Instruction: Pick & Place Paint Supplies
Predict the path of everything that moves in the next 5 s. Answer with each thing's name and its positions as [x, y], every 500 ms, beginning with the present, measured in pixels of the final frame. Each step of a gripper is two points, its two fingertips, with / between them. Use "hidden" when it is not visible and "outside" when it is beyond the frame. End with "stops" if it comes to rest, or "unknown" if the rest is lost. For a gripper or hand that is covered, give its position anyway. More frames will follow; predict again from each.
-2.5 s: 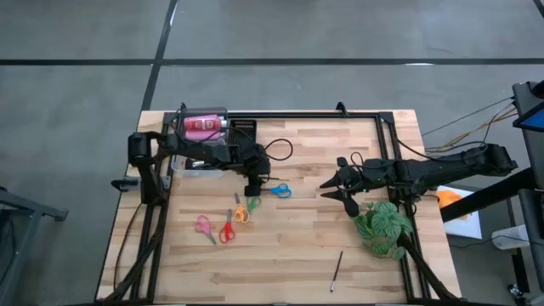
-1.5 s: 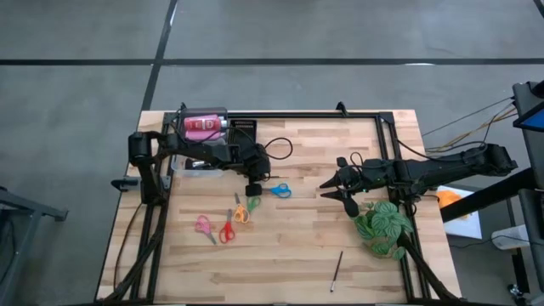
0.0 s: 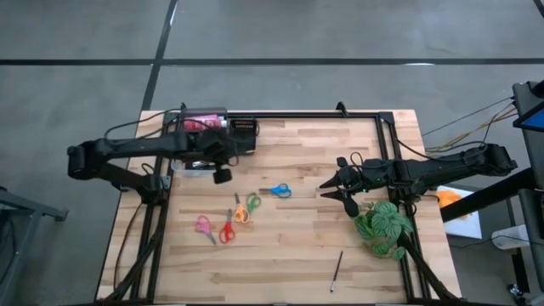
dark paintbrush with orange bristles: [236, 152] [212, 149] [206, 152] [205, 153] hidden hidden hidden hidden hidden hidden hidden
robot's left gripper: [232, 156]/[232, 156] [199, 155]/[199, 156] [196, 159]/[196, 159] [198, 159]/[198, 159] [198, 157]/[198, 160] [199, 154]/[200, 159] [230, 152]/[232, 157] [260, 161]/[260, 166] [248, 161]/[247, 167] stops

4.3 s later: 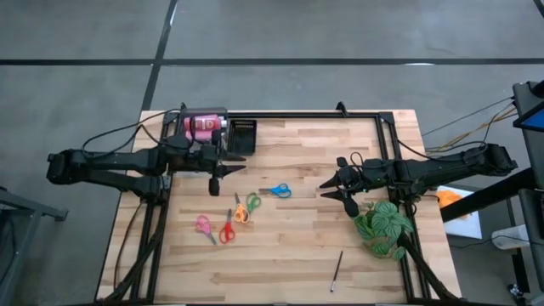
robot's left gripper: [246, 160]/[246, 166] [246, 161]/[246, 167] [246, 161]/[246, 167] [245, 163]/[245, 169] [243, 170]/[242, 175] [239, 176]/[239, 181] [227, 189]/[226, 194] [228, 185]/[226, 189] stops
robot's right gripper: [320, 195]/[320, 188] [320, 195]/[319, 188] [320, 194]/[319, 188] [324, 197]/[321, 189] [329, 238]/[325, 231] [337, 253]/[333, 247] [341, 269]/[336, 264] [342, 269]/[337, 264] [340, 268]/[336, 263] stops

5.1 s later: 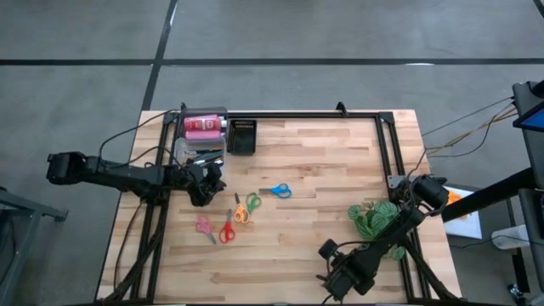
dark paintbrush with silver ferrule: hidden [326, 264] [312, 233] [297, 203] [283, 177] [264, 166] [252, 168] [249, 170] stops
robot's right gripper: [336, 265]/[336, 264] [331, 261]/[331, 260] [315, 241]/[315, 241] [290, 200]/[290, 200] [273, 168]/[273, 168] [263, 169]/[263, 169] [257, 170]/[257, 170] [255, 172]/[255, 172] [254, 175]/[255, 171] [252, 176]/[253, 170] [247, 172]/[248, 166]

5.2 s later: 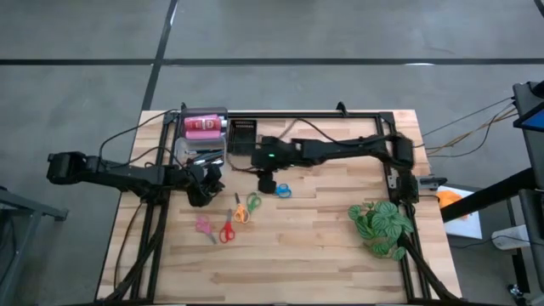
robot's left gripper: [225, 187]/[222, 190] [225, 187]/[222, 190] [225, 187]/[222, 190] [225, 187]/[222, 190] [225, 187]/[222, 190] [233, 180]/[232, 185] [238, 172]/[239, 177] [239, 170]/[239, 174] [244, 168]/[245, 173] [255, 168]/[255, 173] [254, 170]/[254, 175]
robot's right gripper: [251, 172]/[252, 165] [284, 177]/[285, 170] [305, 168]/[306, 161] stops

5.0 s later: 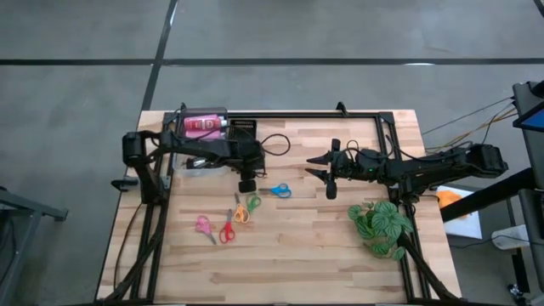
dark paintbrush with silver ferrule: [249, 172] [249, 171] [249, 170] [249, 169] [243, 167] [228, 163] [214, 159] [205, 156] [205, 155] hidden hidden
robot's left gripper: [254, 170]/[254, 175] [251, 171]/[252, 175] [251, 173]/[252, 174] [252, 172]/[252, 172] [257, 170]/[257, 170] [242, 157]/[242, 157] [214, 160]/[214, 160] [209, 158]/[209, 158] stops

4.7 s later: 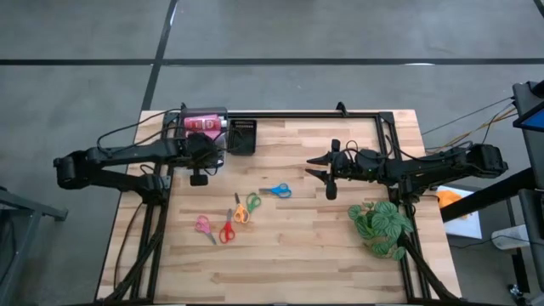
robot's left gripper: [208, 160]/[208, 160] [209, 161]/[209, 161] [209, 161]/[209, 161] [210, 166]/[210, 166] [210, 164]/[210, 167] [210, 162]/[210, 168] [209, 154]/[209, 160] [219, 146]/[220, 152] [225, 150]/[230, 153] [230, 163]/[234, 164] [220, 181]/[225, 182]

